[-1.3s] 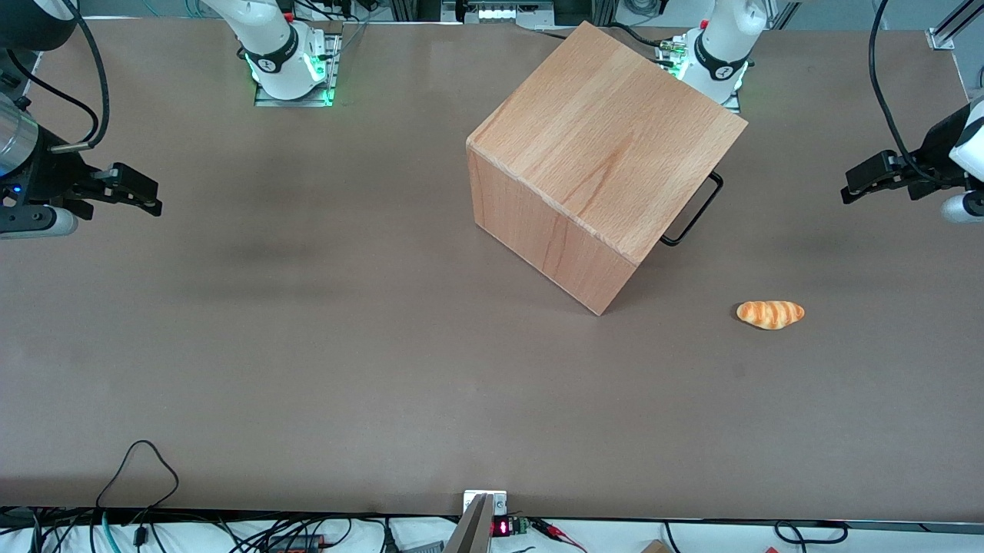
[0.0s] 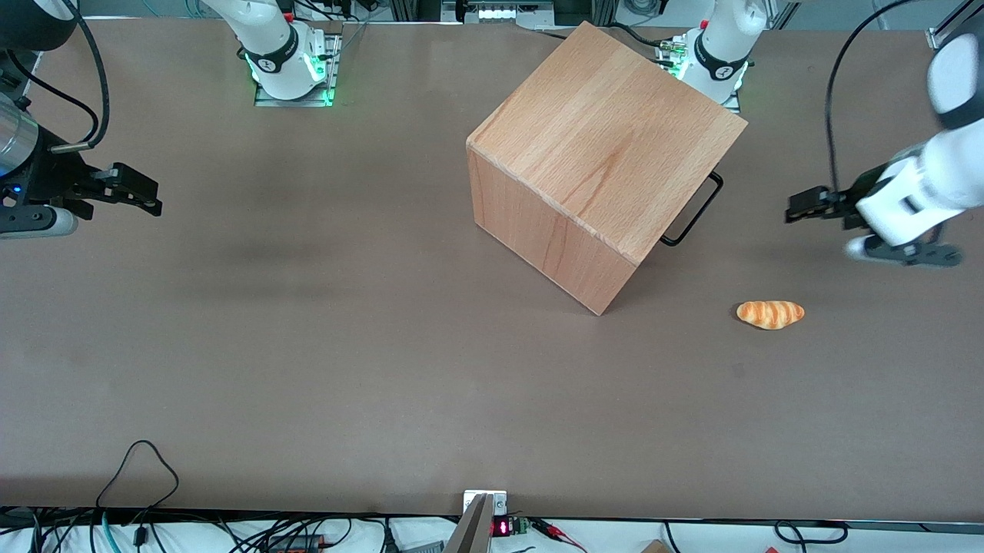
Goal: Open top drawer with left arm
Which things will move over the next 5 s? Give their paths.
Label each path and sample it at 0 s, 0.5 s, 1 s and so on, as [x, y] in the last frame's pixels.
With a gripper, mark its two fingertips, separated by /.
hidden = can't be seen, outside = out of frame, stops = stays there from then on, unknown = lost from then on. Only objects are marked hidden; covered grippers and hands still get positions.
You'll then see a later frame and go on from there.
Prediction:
wooden top drawer with black handle: [612, 174] [612, 174] [612, 174] [642, 192] [690, 220] [747, 251] stops
right gripper: [786, 220]/[790, 203] [742, 215]/[747, 201] [698, 211]/[704, 198] [720, 230]/[727, 217] [767, 258]/[774, 245] [835, 284]/[842, 270] [868, 273]/[876, 253] [896, 235]/[906, 211] [905, 198]/[914, 175] stops

